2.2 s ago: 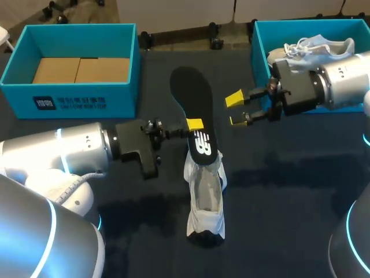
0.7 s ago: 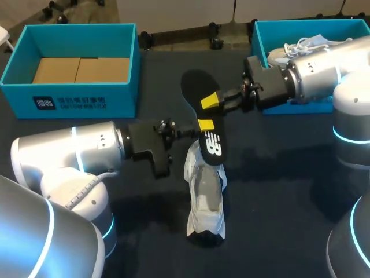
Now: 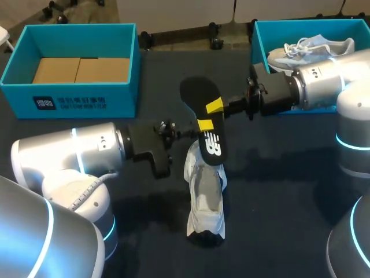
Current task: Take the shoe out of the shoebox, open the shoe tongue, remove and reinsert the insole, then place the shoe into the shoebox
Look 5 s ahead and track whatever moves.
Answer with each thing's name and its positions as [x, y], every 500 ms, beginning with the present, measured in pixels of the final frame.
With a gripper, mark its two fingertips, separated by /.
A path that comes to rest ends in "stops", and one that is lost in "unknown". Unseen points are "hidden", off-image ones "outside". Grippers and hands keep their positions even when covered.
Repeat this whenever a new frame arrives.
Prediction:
black insole with white logo: [205, 119] [207, 116] [211, 123] stops
robot's left gripper: [212, 125]/[212, 126] [206, 121]/[200, 127] [182, 105]/[167, 120] [176, 94]/[157, 110] [194, 68]/[168, 87] [207, 62]/[173, 74] [222, 64]/[185, 71] [222, 57]/[185, 63] [204, 61]/[169, 76] [191, 65]/[160, 85] [178, 69]/[157, 95]
robot's right gripper: [207, 111]/[207, 113] [210, 113]/[210, 114] [214, 121]/[214, 122] stops

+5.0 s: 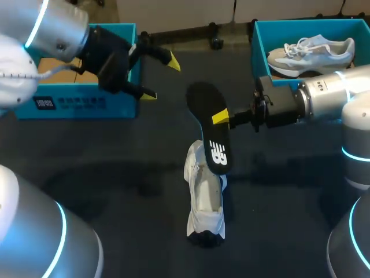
black insole with white logo: [210, 126] [210, 126] [209, 123] [206, 125] [205, 125] [205, 125] [200, 131] [186, 150] [174, 163] [170, 182] [165, 189]
robot's left gripper: [178, 69]/[157, 95] [173, 81]/[160, 108] [181, 93]/[177, 121] [194, 101]/[194, 119] [201, 106]/[202, 116] [206, 109]/[206, 110] [200, 111]/[200, 113] [187, 133]/[187, 135] [178, 140]/[177, 142] [175, 162]/[174, 165] [175, 178]/[174, 180]
robot's right gripper: [213, 122]/[213, 123] [213, 122]/[213, 123] [213, 120]/[213, 120] [207, 121]/[207, 122] [207, 122]/[207, 123] [207, 122]/[207, 123] [220, 127]/[221, 136] [252, 136]/[255, 141] [256, 138]/[260, 141] [268, 158]/[268, 146] [267, 180]/[267, 160]

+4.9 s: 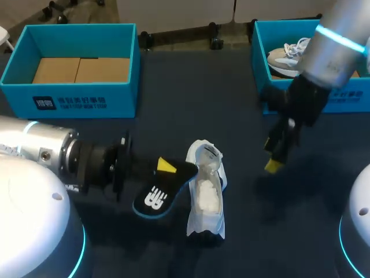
black insole with white logo: [165, 187] [167, 199] [170, 210] [180, 212] [185, 215] [187, 219] [193, 219] [196, 216] [198, 213] [200, 209] [203, 204]
robot's left gripper: [175, 172]/[175, 175] [176, 186]/[175, 189] [183, 198]/[183, 201] [197, 200]/[197, 202] [195, 205]/[195, 207] [198, 209]/[198, 211] [203, 208]/[203, 211] [207, 205]/[207, 207] [206, 204]/[206, 207] [207, 204]/[207, 206] [207, 197]/[207, 199]
robot's right gripper: [269, 172]/[267, 154] [257, 200]/[260, 177] [248, 211]/[248, 182] [241, 218]/[241, 186] [239, 223]/[238, 190] [236, 224]/[235, 191] [234, 221]/[233, 189] [231, 219]/[230, 188] stops

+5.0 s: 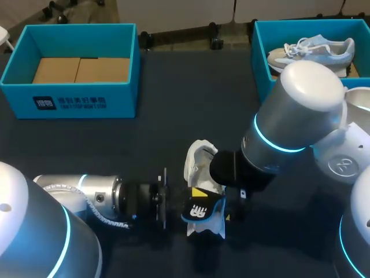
black insole with white logo: [203, 204] [206, 202] [208, 196] [208, 198] [208, 200] [209, 197] [209, 197] [208, 194] [212, 191] [210, 189] [208, 189]
robot's left gripper: [207, 197]/[207, 199] [207, 196]/[207, 198] [209, 193]/[209, 195] [207, 195]/[207, 197] [209, 191]/[209, 200] [214, 192]/[213, 202] [215, 198]/[215, 201] [212, 194]/[212, 196] [216, 193]/[216, 196] [215, 191]/[214, 200] [213, 199]/[212, 201]

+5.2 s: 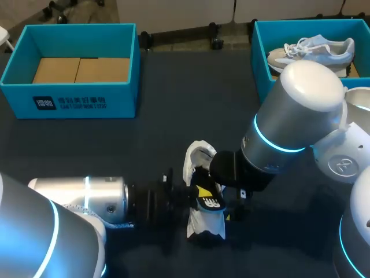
robot's left gripper: [211, 195]/[210, 197] [215, 188]/[214, 195] [215, 193]/[215, 197] [212, 198]/[212, 200] [217, 191]/[216, 197] [213, 198]/[213, 200] [210, 196]/[210, 198] [215, 193]/[213, 204] [208, 199]/[207, 202] [214, 193]/[212, 203] [202, 195]/[198, 209]

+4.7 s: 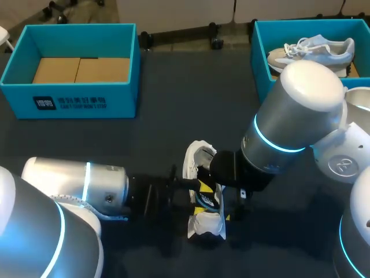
robot's left gripper: [211, 192]/[207, 206] [198, 195]/[194, 208] [192, 197]/[186, 210] [179, 185]/[173, 194] [166, 180]/[166, 181] [169, 177]/[168, 178] [189, 186]/[189, 186] [198, 191]/[197, 191] [196, 199]/[195, 198] [200, 205]/[199, 205] [202, 212]/[201, 212]
robot's right gripper: [230, 219]/[230, 188] [230, 219]/[230, 188] [234, 217]/[233, 187] [268, 202]/[264, 172] [290, 197]/[284, 167] [298, 197]/[290, 167] [318, 192]/[307, 163] stops

